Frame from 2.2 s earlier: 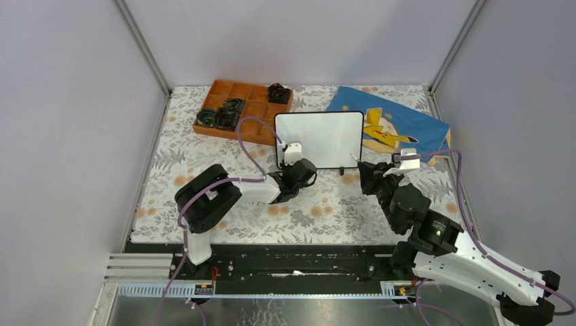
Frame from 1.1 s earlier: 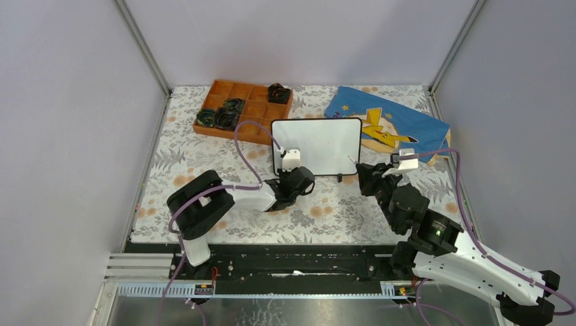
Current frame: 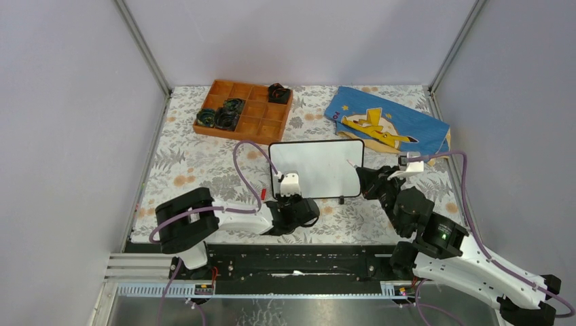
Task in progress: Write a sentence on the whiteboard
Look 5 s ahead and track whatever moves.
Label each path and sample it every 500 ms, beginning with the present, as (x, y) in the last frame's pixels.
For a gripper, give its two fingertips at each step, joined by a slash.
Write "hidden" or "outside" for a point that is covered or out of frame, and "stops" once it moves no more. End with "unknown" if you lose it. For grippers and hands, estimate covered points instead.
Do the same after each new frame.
white marker with red tip: (356, 167) (355, 170) (351, 172) (345, 173) (341, 173) (338, 173) (332, 173) (324, 173) (316, 174) (310, 175) (306, 175)
robot's left gripper: (294, 205)/(296, 204) (291, 207)/(299, 207) (286, 203)/(308, 204) (243, 163)/(267, 160) (233, 163)/(257, 159) (244, 157)/(259, 154) (255, 149)/(260, 150) (265, 160)/(268, 161) (273, 163)/(274, 166) stops
robot's right gripper: (359, 168)/(360, 168) (358, 169)/(360, 169) (354, 172)/(356, 171) (348, 172)/(350, 172) (344, 172)/(346, 171) (341, 172)/(343, 172) (336, 172)/(337, 171) (328, 174)/(329, 173) (318, 173)/(320, 173) (314, 173)/(315, 173) (309, 174)/(310, 174)

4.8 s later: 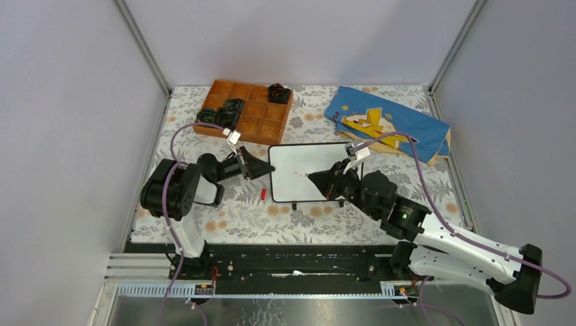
white marker with red tip: (307, 176) (304, 175) (299, 173) (294, 172) (290, 169) (289, 167) (287, 166) (288, 166) (291, 167) (297, 166) (301, 163)
robot's right gripper: (311, 174)/(312, 174) (308, 174)/(309, 173) (301, 174)/(303, 173) (295, 170)/(297, 169) (290, 167)/(292, 166) (289, 162)/(291, 162) (289, 162)/(291, 162) (291, 164)/(292, 163) (293, 166)/(295, 166) (298, 165)/(300, 165) (303, 161)/(304, 160)

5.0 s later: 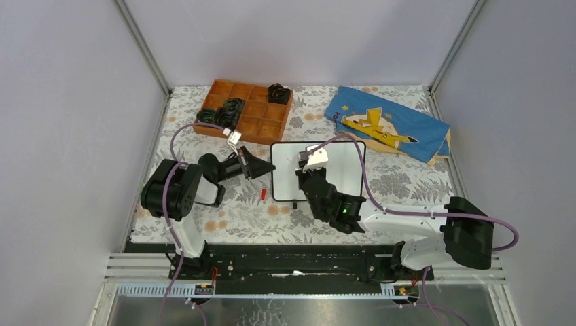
robot's right gripper: (303, 161)/(304, 160) (300, 162)/(302, 162) (296, 168)/(298, 168) (293, 175)/(295, 175) (312, 169)/(314, 169) (306, 169)/(308, 169) (302, 170)/(304, 169) (302, 171)/(304, 170) (304, 171)/(306, 171) (305, 168)/(307, 168) (301, 167)/(303, 166)

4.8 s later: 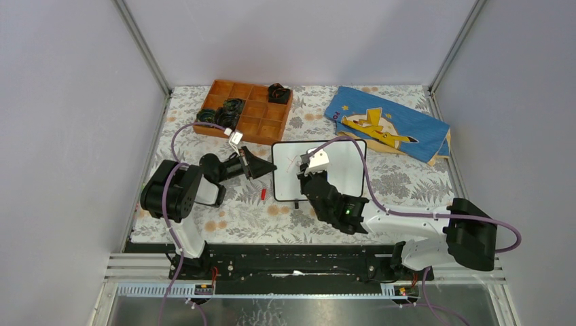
white marker with red tip: (302, 166) (301, 165) (307, 167) (310, 167) (311, 165) (312, 165) (314, 167) (316, 167) (317, 167) (317, 164) (319, 162)
robot's right gripper: (303, 167)/(305, 166) (301, 168)/(303, 167) (305, 170)/(306, 169) (308, 165)/(309, 165) (310, 164)/(311, 164) (310, 165)/(311, 164) (312, 169)/(313, 169) (315, 171)/(317, 171) (317, 170)/(318, 169) (316, 165)/(318, 164) (316, 163)/(318, 162)

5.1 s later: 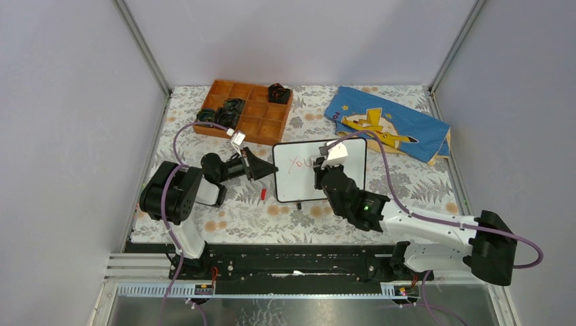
white marker with red tip: (320, 162) (328, 167) (337, 168) (334, 168) (334, 167) (334, 166) (331, 166) (331, 167) (334, 167) (339, 167) (339, 167)
robot's right gripper: (316, 162)/(318, 162) (328, 165)/(329, 165) (335, 166)/(337, 166) (332, 166)/(334, 165) (331, 166)/(333, 166) (331, 166)/(333, 166) (329, 166)/(331, 165) (326, 168)/(328, 168) (331, 171)/(333, 171) (337, 167)/(339, 167) (338, 167)/(339, 167)

